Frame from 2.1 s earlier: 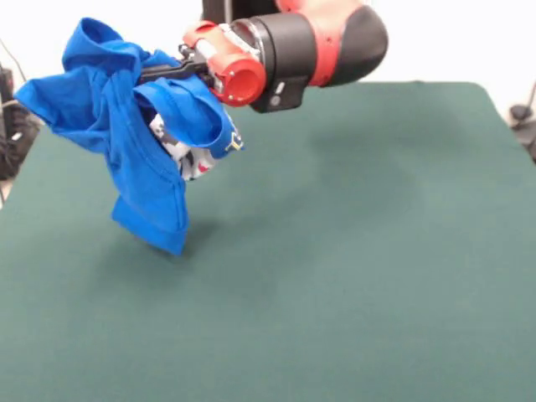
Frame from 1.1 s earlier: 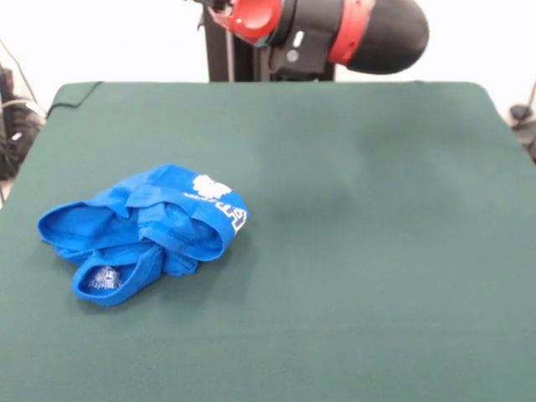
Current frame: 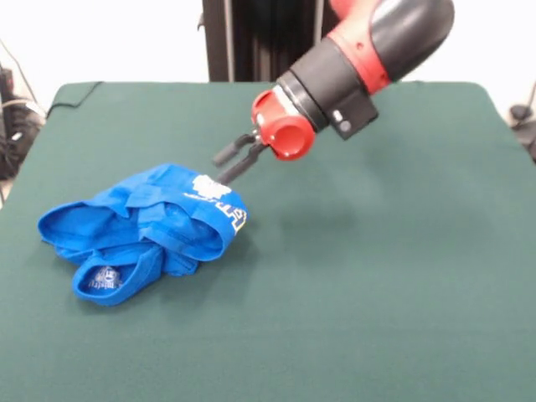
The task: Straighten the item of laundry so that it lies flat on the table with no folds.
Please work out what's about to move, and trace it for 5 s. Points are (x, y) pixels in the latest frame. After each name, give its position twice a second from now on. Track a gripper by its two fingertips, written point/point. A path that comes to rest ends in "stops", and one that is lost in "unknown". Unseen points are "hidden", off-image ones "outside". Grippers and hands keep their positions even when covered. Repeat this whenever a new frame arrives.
gripper: (219, 179)/(217, 165) (186, 180)/(178, 161) (37, 162)/(30, 141) outside outside (31, 232)/(7, 208) (64, 251)/(40, 227) (115, 267)/(91, 245) (164, 285)/(138, 264) (164, 296)/(137, 274) (171, 304)/(146, 283)

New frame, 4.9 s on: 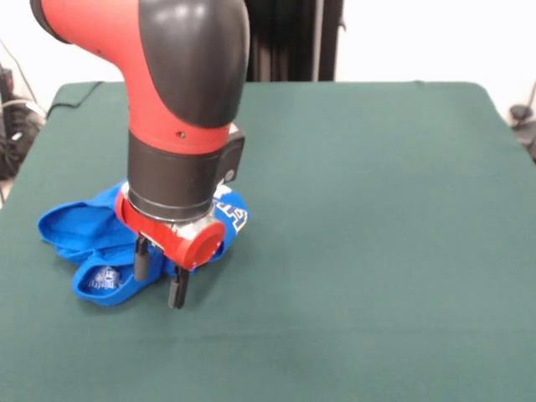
gripper: (170, 303)/(145, 281) (163, 296)/(137, 275) (136, 296)/(109, 273) (110, 297)/(82, 273) (120, 297)/(93, 273) (126, 296)/(99, 272) (130, 292)/(104, 269) (147, 291)/(121, 269) (136, 282)/(131, 278) (129, 291)/(129, 291) (95, 226)/(95, 226)

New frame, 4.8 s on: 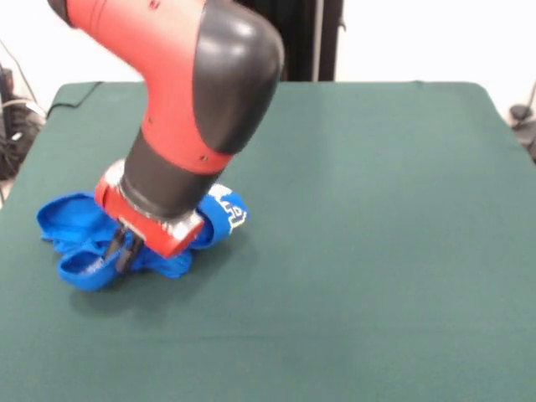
blue printed T-shirt: (142, 225) (137, 218) (89, 162) (59, 108) (93, 74) (147, 85) (189, 95) (206, 107) (220, 112) (221, 103) (201, 70)
gripper: (121, 279)/(121, 279) (73, 185)/(73, 185) outside outside outside outside outside outside outside outside outside

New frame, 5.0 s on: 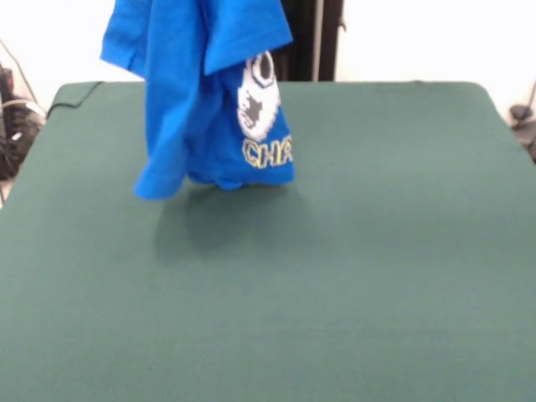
blue printed T-shirt: (201, 70) (186, 43) (173, 44) (148, 82) (146, 133) (162, 166) (187, 192) (231, 220) (256, 242) (255, 253) (231, 250)
gripper: outside outside outside outside (95, 80)/(95, 80) (117, 161)/(117, 161) (182, 204)/(182, 204) (304, 198)/(304, 198) (341, 227)/(341, 227) (264, 278)/(264, 278) (209, 279)/(209, 279)

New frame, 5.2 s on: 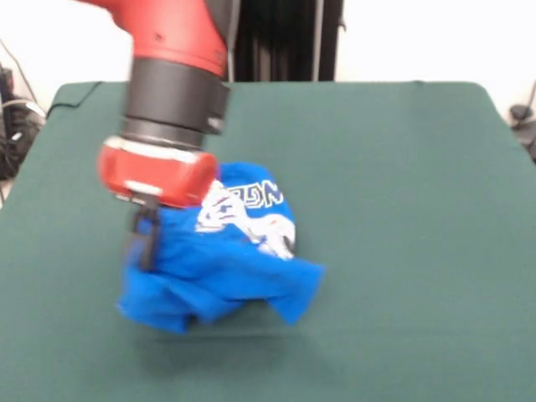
blue printed T-shirt: (215, 247) (105, 272) (59, 293) (63, 290) (66, 283) (69, 268) (77, 234) (94, 226) (109, 215) (141, 200) (177, 188)
gripper: (108, 262)/(108, 262) outside outside outside (23, 183)/(23, 183) (30, 139)/(30, 139) (77, 116)/(77, 116) (142, 116)/(142, 116) (189, 111)/(189, 111) (253, 110)/(253, 110) (299, 106)/(299, 106)

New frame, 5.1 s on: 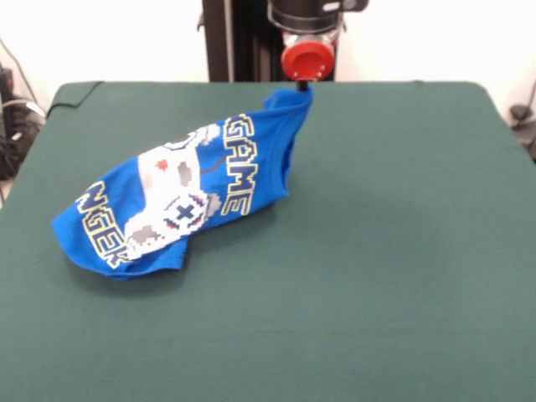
blue printed T-shirt: (184, 186) (197, 182) (188, 189) (170, 203) (155, 214) (140, 223) (141, 212) (155, 198) (176, 195) (187, 202) (196, 197)
gripper: (299, 106)/(299, 106) (309, 99)/(309, 99) (248, 114)/(248, 114) (153, 149)/(153, 149) (98, 154)/(98, 154) (65, 166)/(65, 166) (74, 136)/(74, 136) (118, 98)/(118, 98) (162, 98)/(162, 98) (188, 112)/(188, 112) (234, 85)/(234, 85)

